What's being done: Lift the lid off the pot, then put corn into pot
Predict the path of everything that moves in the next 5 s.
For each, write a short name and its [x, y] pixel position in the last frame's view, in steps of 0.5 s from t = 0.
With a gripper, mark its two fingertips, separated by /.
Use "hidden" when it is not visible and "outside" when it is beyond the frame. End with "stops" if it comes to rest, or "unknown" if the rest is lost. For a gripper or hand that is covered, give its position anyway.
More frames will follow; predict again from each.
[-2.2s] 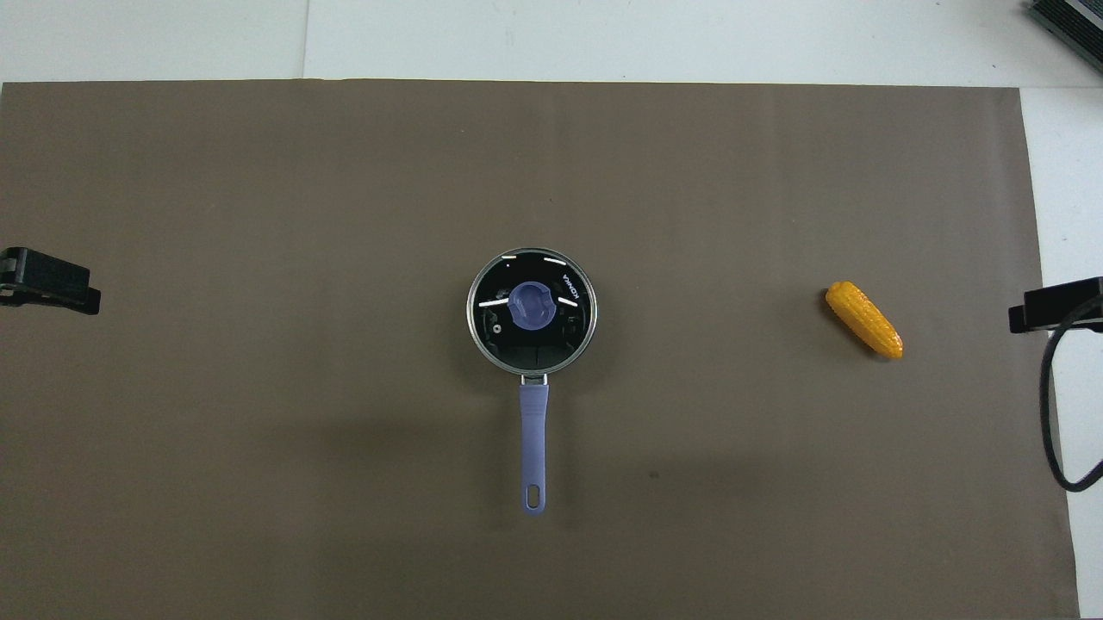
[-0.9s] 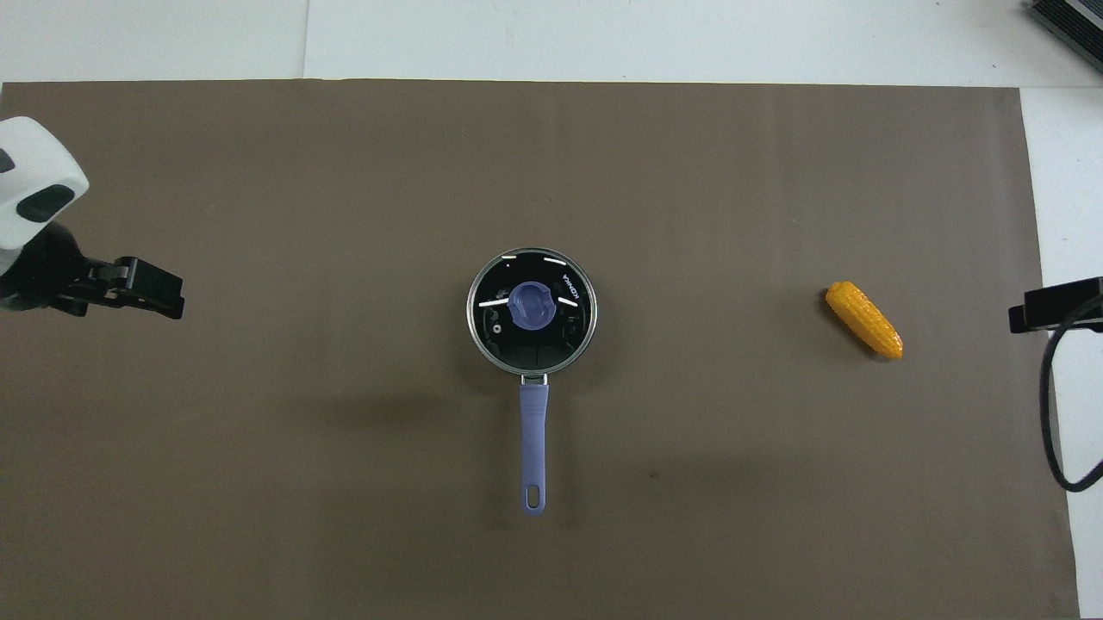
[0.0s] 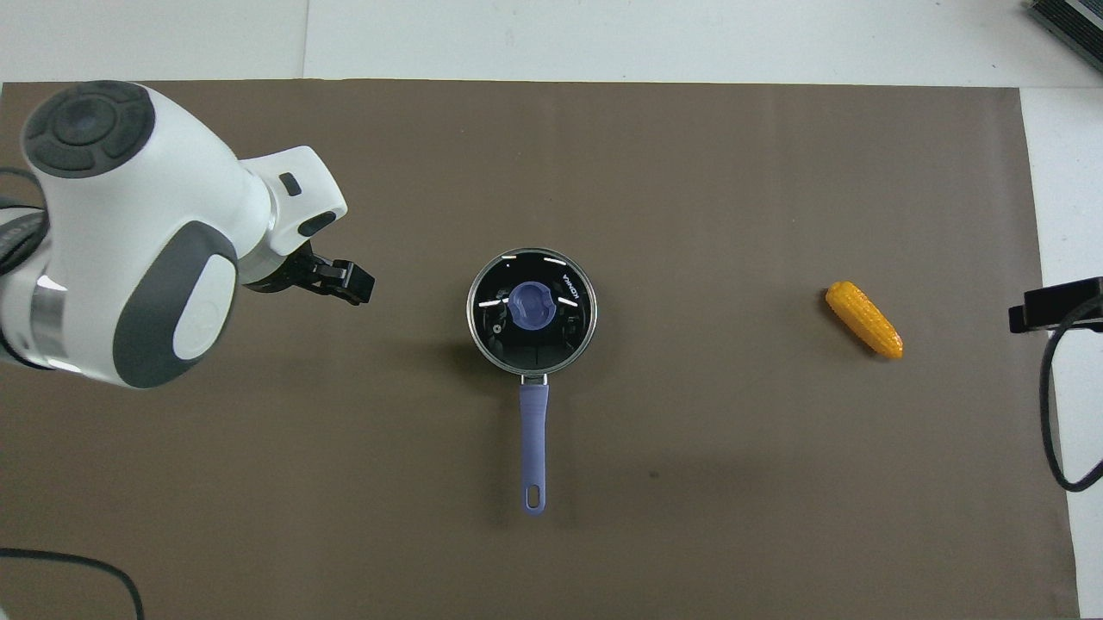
glass lid with blue knob: [533, 310] [533, 310] [533, 310] [533, 310] [533, 310] [533, 310] [532, 310] [527, 308] [455, 277] [333, 245] [208, 264]
robot's left gripper: [355, 294]/[282, 277] [478, 297]/[407, 297] [559, 299]/[491, 313] [556, 291]/[490, 307] [561, 294]/[495, 309] [562, 299]/[499, 313] [552, 303]/[510, 313] [545, 299]/[501, 309] [494, 270]/[445, 281] [351, 233]/[297, 236] [188, 242]/[132, 239]
robot's right gripper: outside/[1019, 319] outside/[1019, 319] outside/[1019, 319] outside/[1019, 319] outside/[1019, 319] outside/[1019, 319] outside/[1019, 319] outside/[1019, 319] outside/[1019, 319] outside/[1019, 320] [1040, 290]/[956, 315]

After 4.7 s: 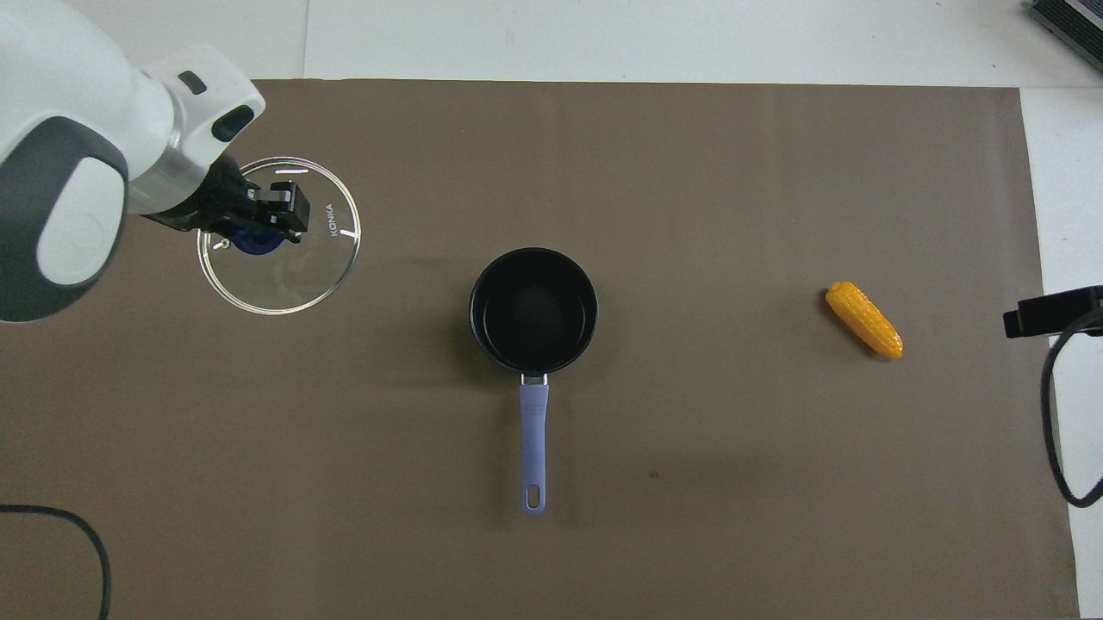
glass lid with blue knob: [279, 236] [163, 282] [127, 332] [147, 365] [150, 385] [168, 401] stops
yellow corn cob: [863, 320] [863, 320] [863, 320] [863, 320] [863, 320] [863, 320] [876, 301] [879, 271] [764, 276] [622, 281] [561, 299]
robot's left gripper: [292, 232]/[237, 232] [144, 263]/[87, 260] [127, 339]/[71, 336] [151, 365]/[101, 363] [149, 385]/[105, 382] [171, 403]/[131, 401] [173, 390]/[110, 386] [173, 329]/[103, 327] [189, 300]/[110, 305] [139, 286]/[48, 291] [106, 272]/[8, 278]
robot's right gripper: outside/[1014, 324] [979, 285]/[912, 319] [908, 286]/[866, 330] [905, 305]/[868, 346] [889, 302]/[854, 344] [873, 317]/[858, 334] [878, 301]/[861, 315] [891, 271]/[867, 281] [773, 282]/[745, 283] [631, 290]/[604, 288] [559, 303]/[534, 303]

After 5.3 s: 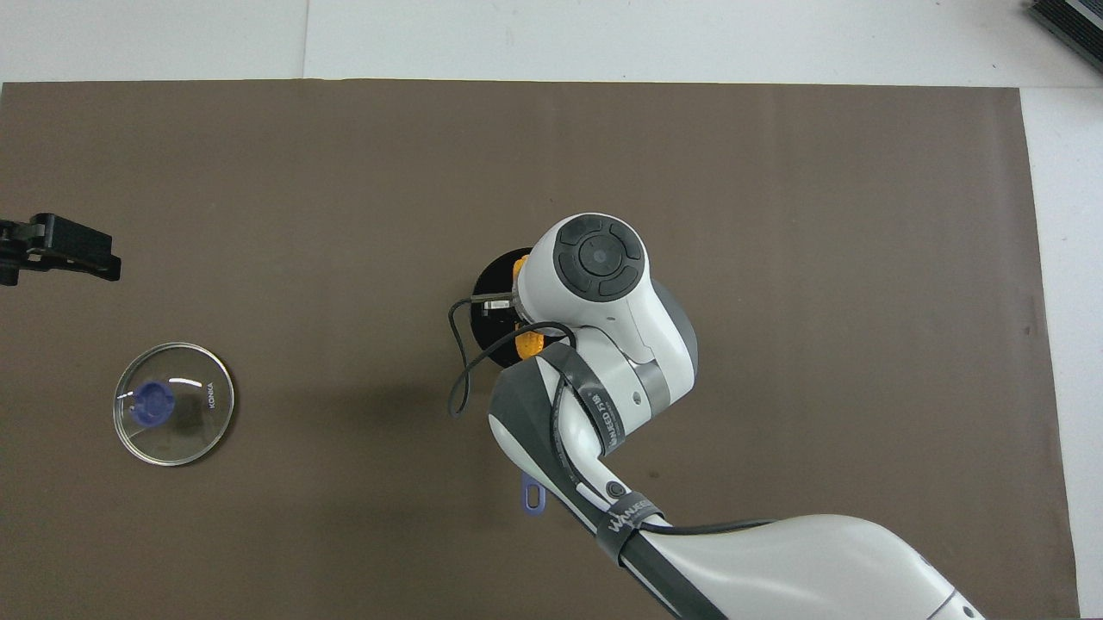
robot's right gripper: [541, 314]/[517, 315] [549, 314]/[525, 314] [556, 319]/[520, 319] [581, 301]/[517, 299] [717, 244]/[645, 231] [862, 239]/[781, 219] [1001, 289]/[905, 270] outside/[1005, 326] outside/[1013, 339] outside/[1019, 321] outside/[1013, 301]

